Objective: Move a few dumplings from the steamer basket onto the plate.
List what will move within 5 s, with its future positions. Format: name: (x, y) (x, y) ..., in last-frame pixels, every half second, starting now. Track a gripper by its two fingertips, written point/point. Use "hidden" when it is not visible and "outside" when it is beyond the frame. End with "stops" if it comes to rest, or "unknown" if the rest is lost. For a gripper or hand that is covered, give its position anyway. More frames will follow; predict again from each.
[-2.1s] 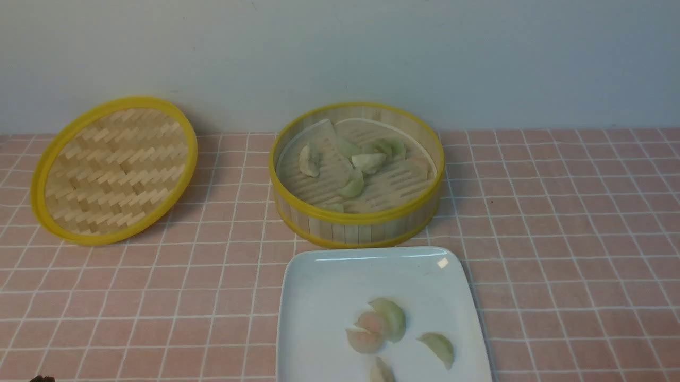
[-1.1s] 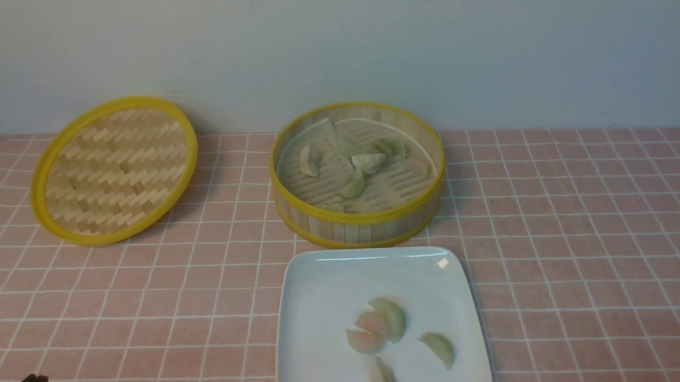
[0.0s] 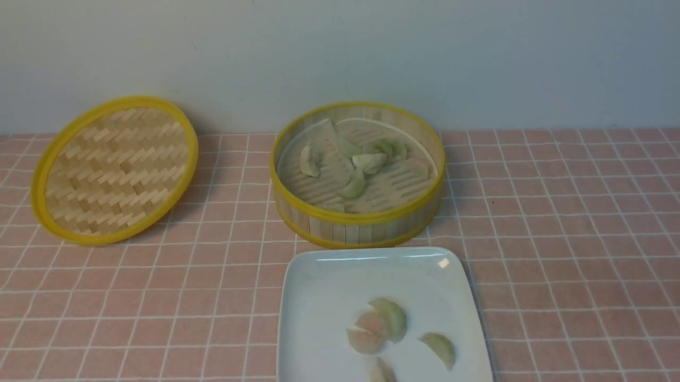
pale green dumpling: (330, 210) (330, 210) (330, 210) (330, 210) hidden (325, 178) (299, 207) (313, 310) (317, 306) (319, 322) (313, 312)
robot's left gripper: outside (154, 241)/(154, 241) (297, 192)/(297, 192) (322, 183)/(350, 192) (322, 212)/(349, 220) (325, 173)/(354, 181) (302, 194)/(334, 203) (315, 301)/(345, 315) (316, 290)/(348, 305) (312, 284)/(358, 305) (285, 239)/(285, 239)
robot's right gripper: outside outside (677, 224)/(677, 224) (672, 223)/(672, 223) (672, 223)/(672, 223) (672, 223)/(672, 223) (671, 223)/(671, 223) (611, 178)/(611, 178) (453, 123)/(457, 122) (410, 142)/(437, 131) (399, 170)/(421, 157)

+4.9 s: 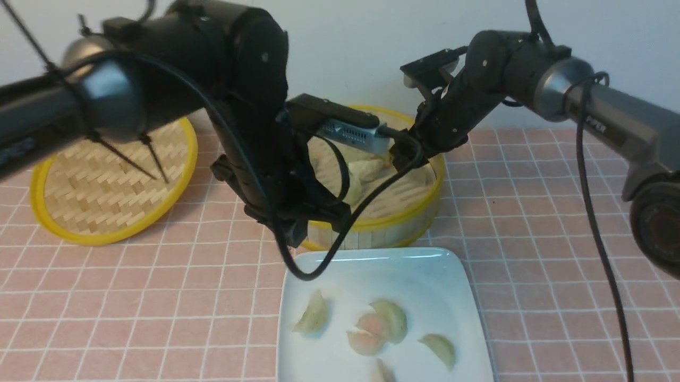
pale pink dumpling: (415, 172) (419, 171) (417, 125) (423, 213) (442, 298) (452, 301) stops
robot's left gripper: (297, 241)/(298, 241) (253, 215)/(253, 215) (235, 207)/(235, 207) (214, 192)/(214, 192) (219, 195)/(219, 195) (220, 195)/(220, 195) (248, 180)/(248, 180) (259, 150)/(259, 150) (147, 217)/(147, 217) (126, 241)/(126, 241) (12, 250)/(12, 250)
robot's right gripper: (399, 167)/(423, 154) (407, 175)/(416, 168) (399, 97)/(410, 91) (419, 228)/(431, 221) (401, 287)/(432, 271) (536, 132)/(537, 132) outside outside stops

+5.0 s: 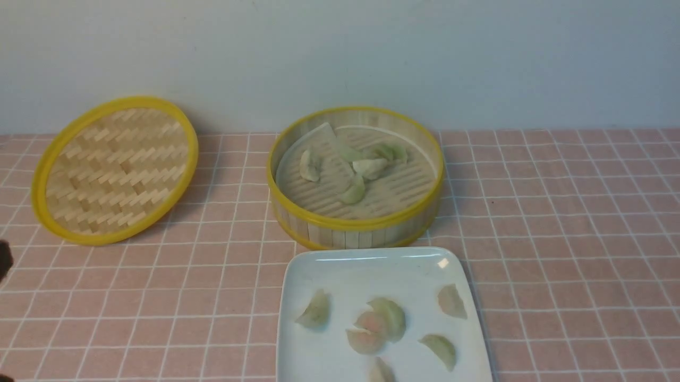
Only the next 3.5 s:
robot's left gripper: (12, 250)/(12, 250) outside stops

